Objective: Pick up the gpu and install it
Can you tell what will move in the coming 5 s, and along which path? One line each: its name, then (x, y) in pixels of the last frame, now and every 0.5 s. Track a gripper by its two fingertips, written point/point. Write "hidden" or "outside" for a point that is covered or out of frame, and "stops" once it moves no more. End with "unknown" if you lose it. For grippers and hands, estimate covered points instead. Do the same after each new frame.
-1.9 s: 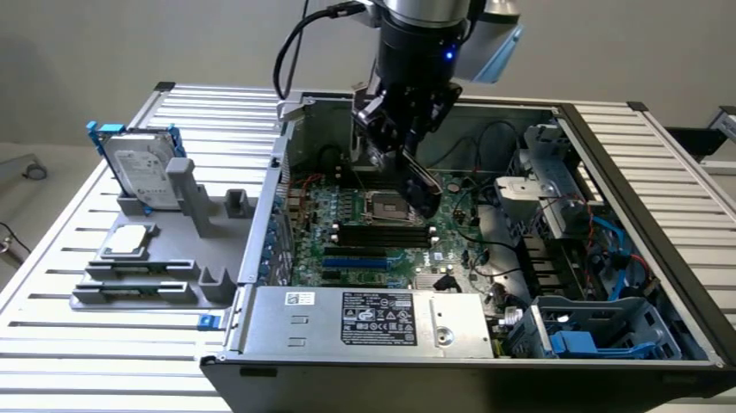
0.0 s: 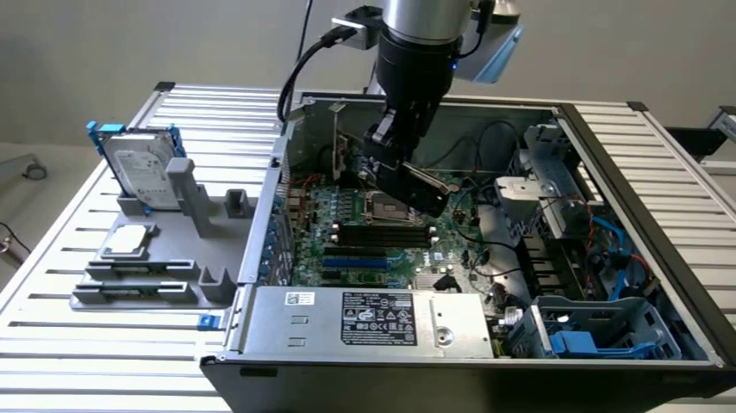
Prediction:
graphics card with black cooler: (391, 178) (390, 179) (389, 180) (387, 181) (385, 181) (384, 183) (384, 185) (383, 189) (382, 197) (380, 205) (379, 217)
gripper: (397, 169)/(391, 176) (396, 171)/(391, 179) (395, 172)/(391, 180) (393, 172)/(389, 181) (391, 172)/(388, 181) (390, 173)/(388, 182) (389, 174)/(389, 183) (387, 180)/(388, 189) (386, 187)/(387, 196) (385, 196)/(386, 206) (386, 208)/(387, 218)

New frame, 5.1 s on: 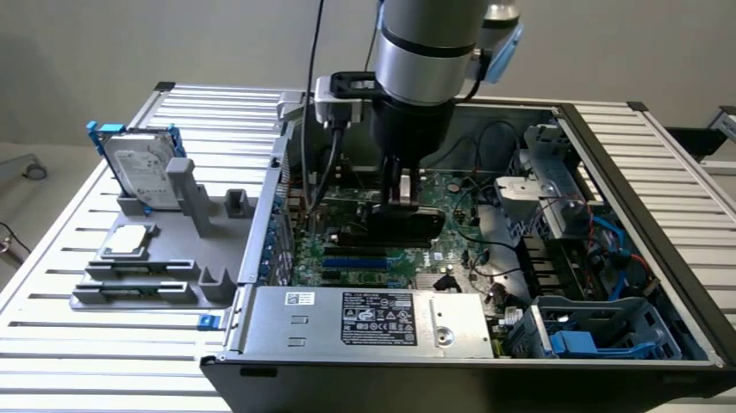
graphics card with black cooler: (378, 219) (375, 224) (370, 227) (361, 228) (358, 229) (355, 231) stops
gripper: (385, 210)/(387, 220) (383, 216)/(384, 226) (376, 218)/(377, 229) (366, 219)/(367, 230) (365, 220)/(366, 231) (362, 222)/(363, 233) stops

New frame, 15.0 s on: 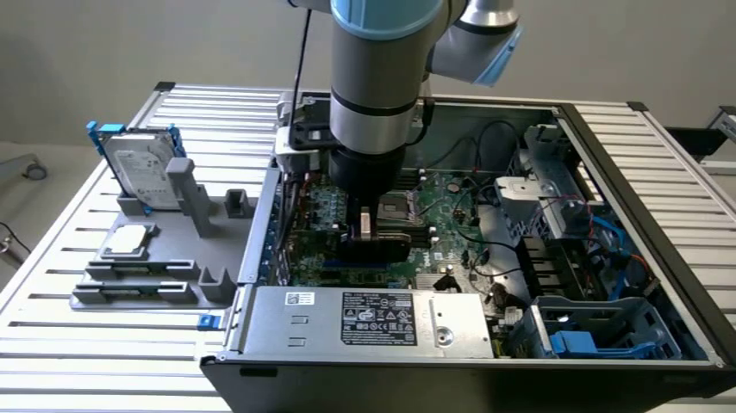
gripper: (354, 238)/(355, 248) (354, 238)/(355, 248) (354, 238)/(355, 249) (354, 239)/(355, 250) (354, 240)/(355, 250) (354, 240)/(355, 250) (354, 235)/(356, 255) (353, 227)/(356, 254) (354, 216)/(357, 244) (356, 210)/(358, 231) (357, 214)/(358, 223)

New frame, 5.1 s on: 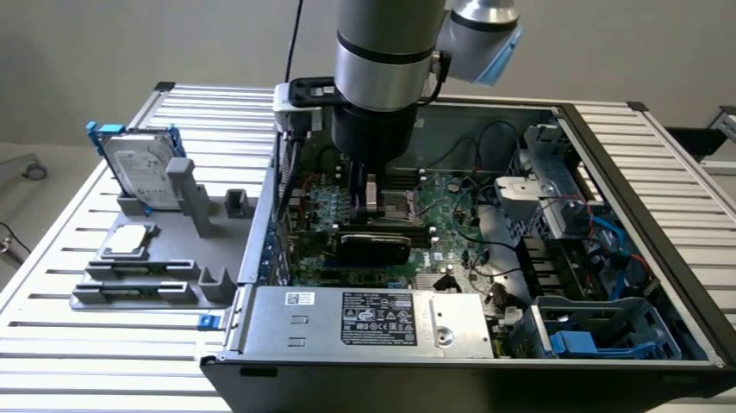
gripper: (357, 216)/(358, 221) (357, 218)/(357, 219) (357, 218)/(357, 219) (357, 218)/(357, 219) (357, 222)/(357, 222) (357, 224)/(357, 225) (356, 228)/(356, 228) stops

